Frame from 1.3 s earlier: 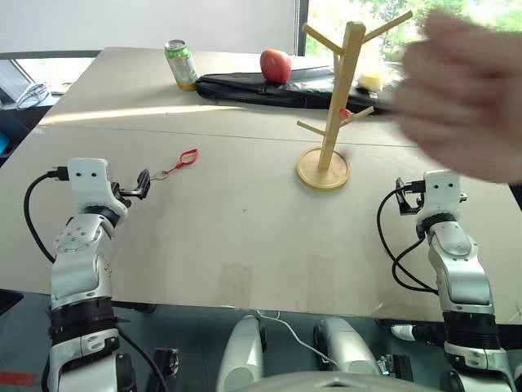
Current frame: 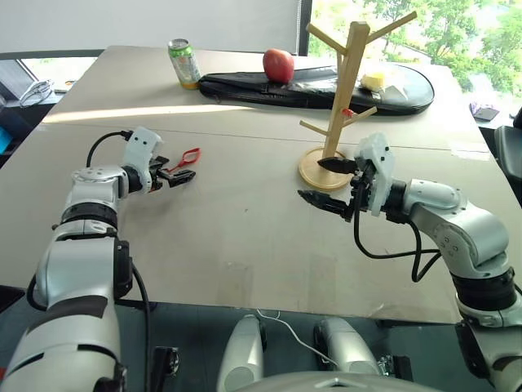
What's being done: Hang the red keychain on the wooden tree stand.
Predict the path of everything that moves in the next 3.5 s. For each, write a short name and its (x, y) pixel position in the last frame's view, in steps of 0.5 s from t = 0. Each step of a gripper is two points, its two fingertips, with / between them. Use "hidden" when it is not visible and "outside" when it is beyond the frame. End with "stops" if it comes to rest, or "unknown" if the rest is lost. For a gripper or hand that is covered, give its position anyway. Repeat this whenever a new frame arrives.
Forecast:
red keychain: (180, 163) (181, 160) (188, 131) (269, 109) (330, 115) (350, 124) (348, 124) (344, 125)
left gripper: (196, 173)/(169, 159) (190, 165)/(180, 160) (193, 132)/(189, 129) (269, 117)/(265, 112) (325, 122)/(323, 116) (344, 128)/(342, 123) (342, 128)/(340, 122) (338, 130)/(335, 123)
right gripper: (298, 191)/(317, 162) (300, 188)/(321, 160) (298, 185)/(321, 154) (330, 171)/(364, 144) (353, 161)/(395, 137) (362, 161)/(407, 139) stops

